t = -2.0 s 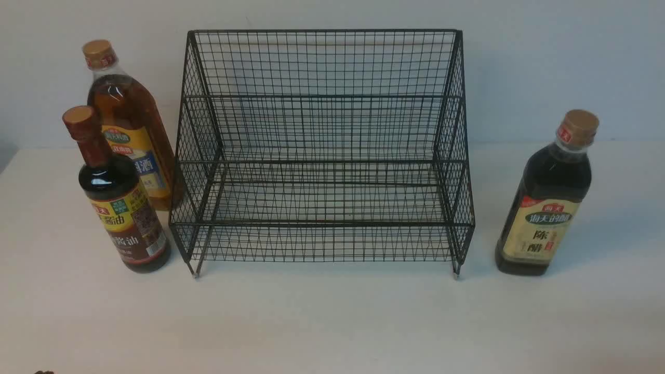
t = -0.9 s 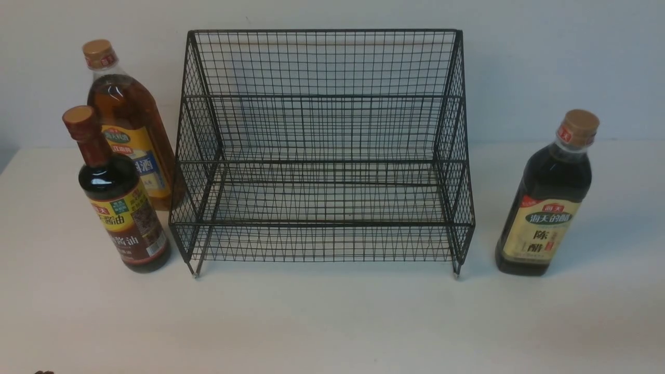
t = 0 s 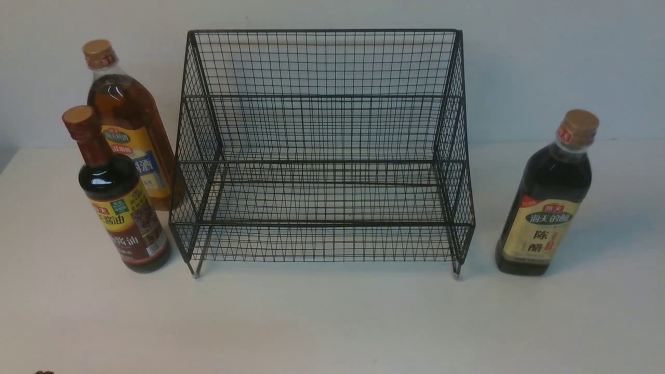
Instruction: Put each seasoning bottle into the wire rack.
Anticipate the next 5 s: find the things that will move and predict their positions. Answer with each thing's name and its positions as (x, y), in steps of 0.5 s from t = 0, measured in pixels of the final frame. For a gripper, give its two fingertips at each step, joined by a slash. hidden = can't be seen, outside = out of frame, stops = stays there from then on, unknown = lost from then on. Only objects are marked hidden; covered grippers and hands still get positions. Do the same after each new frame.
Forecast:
dark vinegar bottle with cream label: (545, 198) (545, 198) (545, 198) (545, 198) (547, 198) (571, 145) (547, 30) (453, 3) (420, 21) (423, 69) (406, 99)
right gripper: outside (621, 149)/(630, 82) (572, 143)/(558, 91) (551, 168)/(537, 126) (549, 167)/(538, 131) (570, 100)/(559, 69) outside outside outside (403, 0)/(407, 0) (374, 24)/(382, 11)

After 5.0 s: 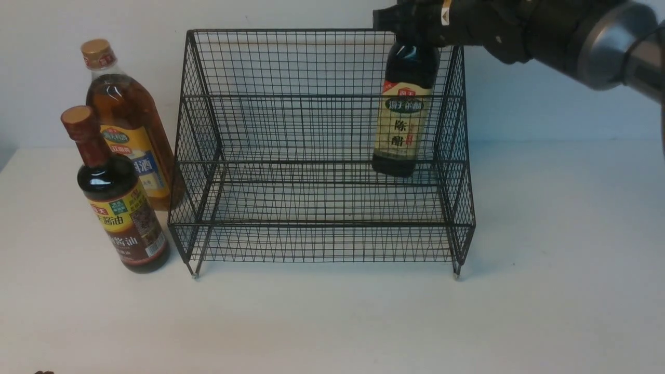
right gripper: (374, 24)/(382, 11) (375, 28)/(383, 16) (370, 33)/(390, 7) (384, 2)/(405, 0) outside outside outside outside outside outside outside

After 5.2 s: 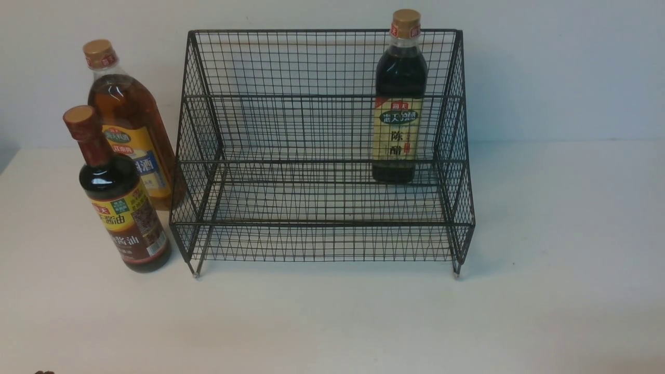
soy sauce bottle with red neck: (118, 196) (118, 196) (118, 196) (118, 196) (118, 196) (118, 196) (118, 196) (120, 196) (120, 188) (104, 146) (88, 104)
left gripper: outside outside outside outside (8, 167)/(49, 168) (21, 125)/(79, 115) (52, 118)/(110, 105) (75, 127)/(119, 117) (83, 131)/(116, 124) outside outside

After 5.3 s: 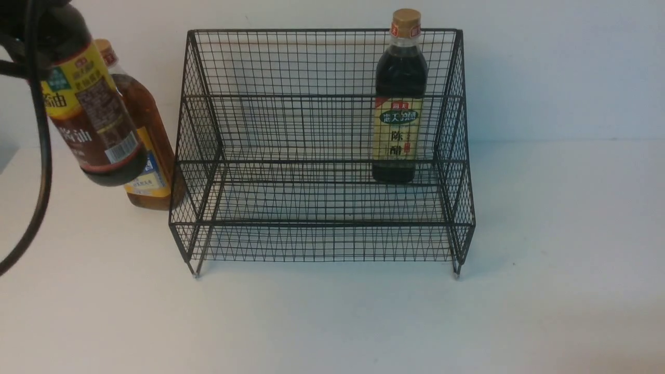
soy sauce bottle with red neck: (79, 79) (174, 69) (219, 74) (228, 108) (231, 129) (233, 137) stops
left gripper: outside outside outside (210, 21)/(239, 24) (209, 42)/(239, 48) outside outside outside outside outside (0, 10)/(48, 50)

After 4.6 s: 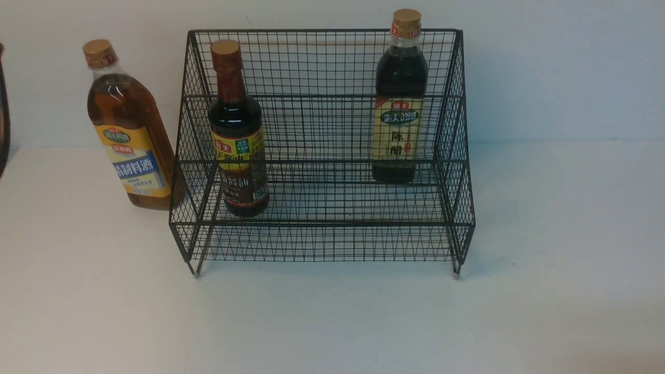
amber cooking wine bottle: (131, 133) (131, 133) (131, 133) (131, 133) (129, 137) (120, 128) (88, 64) (56, 0) (149, 0) (210, 4) (221, 16)
left gripper: outside (0, 10)/(48, 50) (33, 49)/(91, 48) (62, 52)/(120, 49) (74, 57)/(118, 55) (83, 60)/(117, 60) outside outside outside outside outside

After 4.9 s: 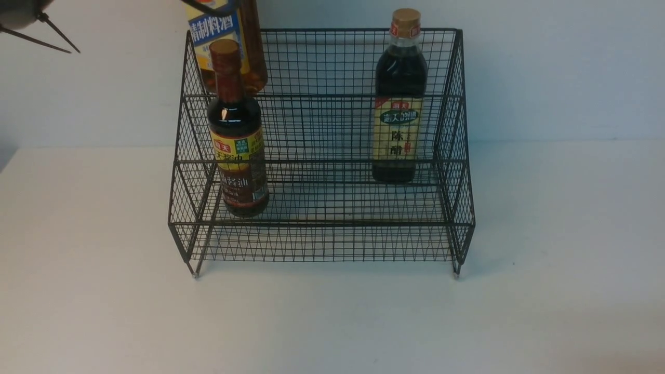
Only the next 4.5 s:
amber cooking wine bottle: (220, 12) (223, 28) (226, 57) (235, 71) (244, 85) (251, 95) stops

